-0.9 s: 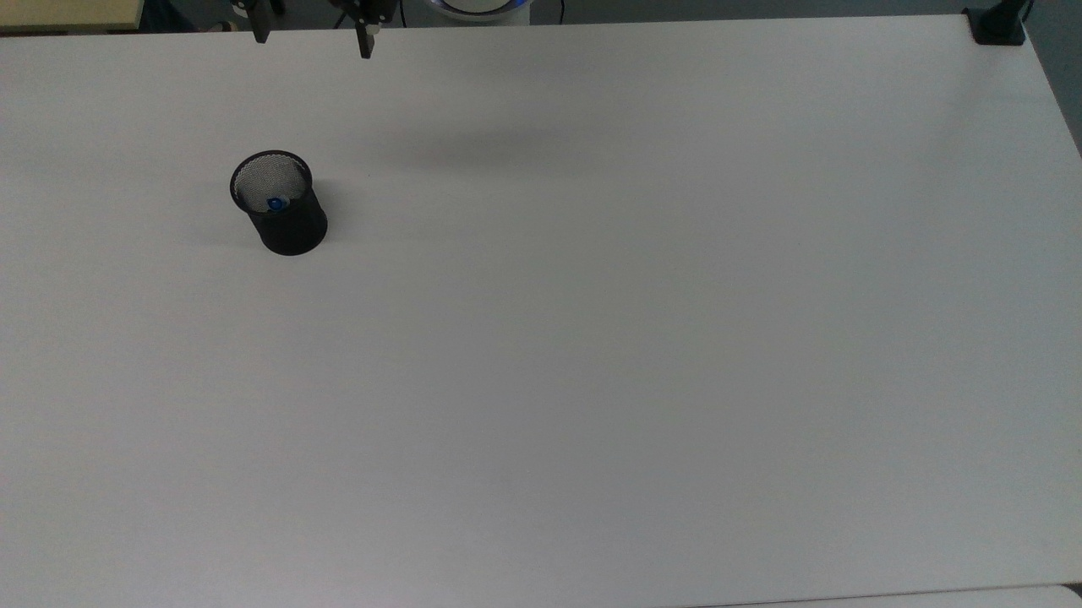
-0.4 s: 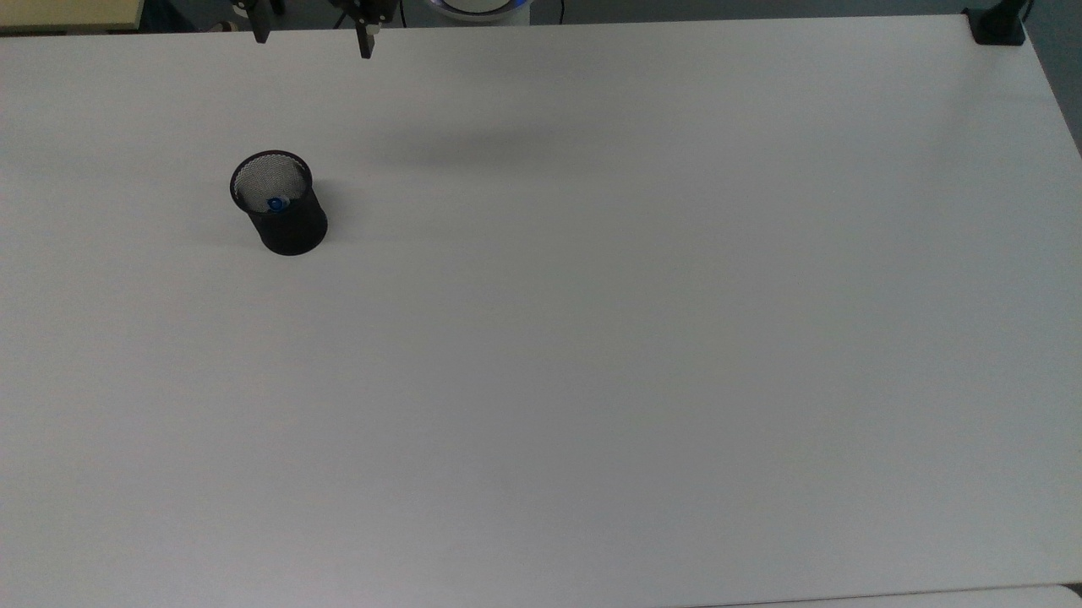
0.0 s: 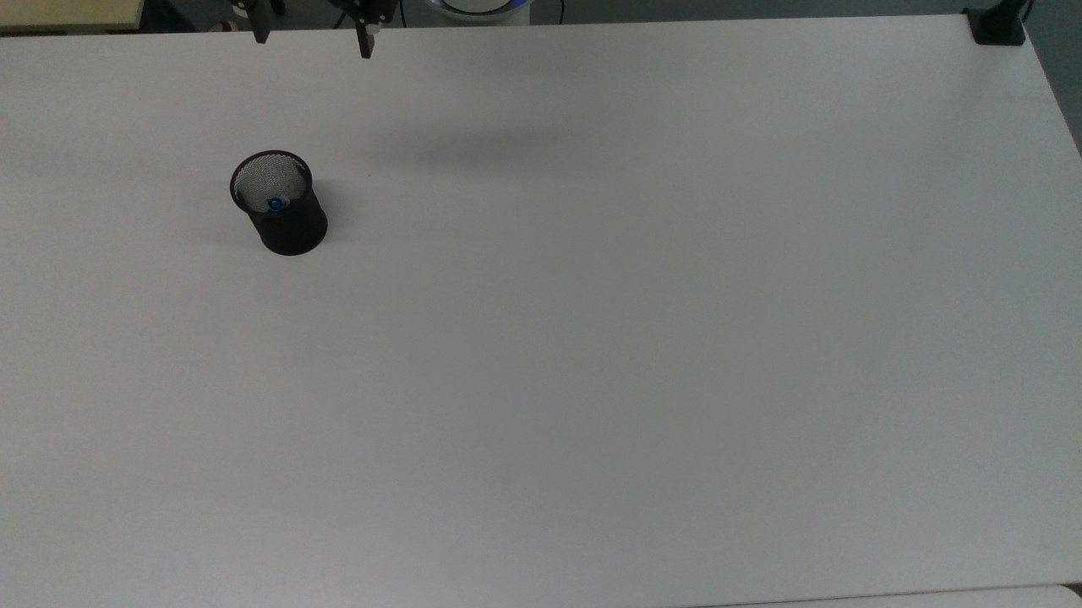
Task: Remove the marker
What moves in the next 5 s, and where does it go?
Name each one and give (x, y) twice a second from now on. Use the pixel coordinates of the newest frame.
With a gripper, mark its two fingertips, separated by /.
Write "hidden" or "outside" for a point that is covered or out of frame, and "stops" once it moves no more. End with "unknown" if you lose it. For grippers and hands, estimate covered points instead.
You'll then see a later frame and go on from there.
blue and white marker: (284, 208) (284, 208) (284, 208) (284, 208) (285, 203) (266, 152) (291, 120) (389, 166) (429, 228) (433, 247) (431, 247)
gripper: (267, 36)/(361, 48) (230, 57)/(325, 52) (215, 165)/(302, 157) (238, 203)/(304, 198) (270, 208)/(286, 207) (258, 197)/(274, 196) (252, 76)/(271, 74) (391, 186)/(405, 184) (411, 264)/(424, 264) (393, 270)/(449, 272) (334, 150)/(419, 156)

